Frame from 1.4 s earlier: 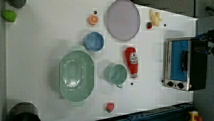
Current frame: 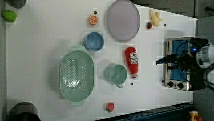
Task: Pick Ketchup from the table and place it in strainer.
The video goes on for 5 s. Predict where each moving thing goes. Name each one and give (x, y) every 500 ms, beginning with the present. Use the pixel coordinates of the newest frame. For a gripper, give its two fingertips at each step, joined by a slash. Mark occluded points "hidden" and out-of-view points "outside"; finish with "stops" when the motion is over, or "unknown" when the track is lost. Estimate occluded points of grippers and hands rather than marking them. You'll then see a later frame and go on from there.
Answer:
red plush ketchup bottle: (132, 61) (132, 61) (132, 61) (132, 61) (133, 61) (145, 62) (166, 56) (152, 63) (115, 72) (92, 74) (81, 75)
robot gripper: (156, 63)/(168, 68) (148, 57)/(160, 58) (135, 61)/(146, 61) (128, 64)/(138, 64) (128, 64)/(138, 64) (139, 64)/(151, 64) (158, 58)/(173, 60) (143, 65)/(159, 67) (107, 76)/(121, 78) (86, 77)/(100, 78) (80, 75)/(95, 76)

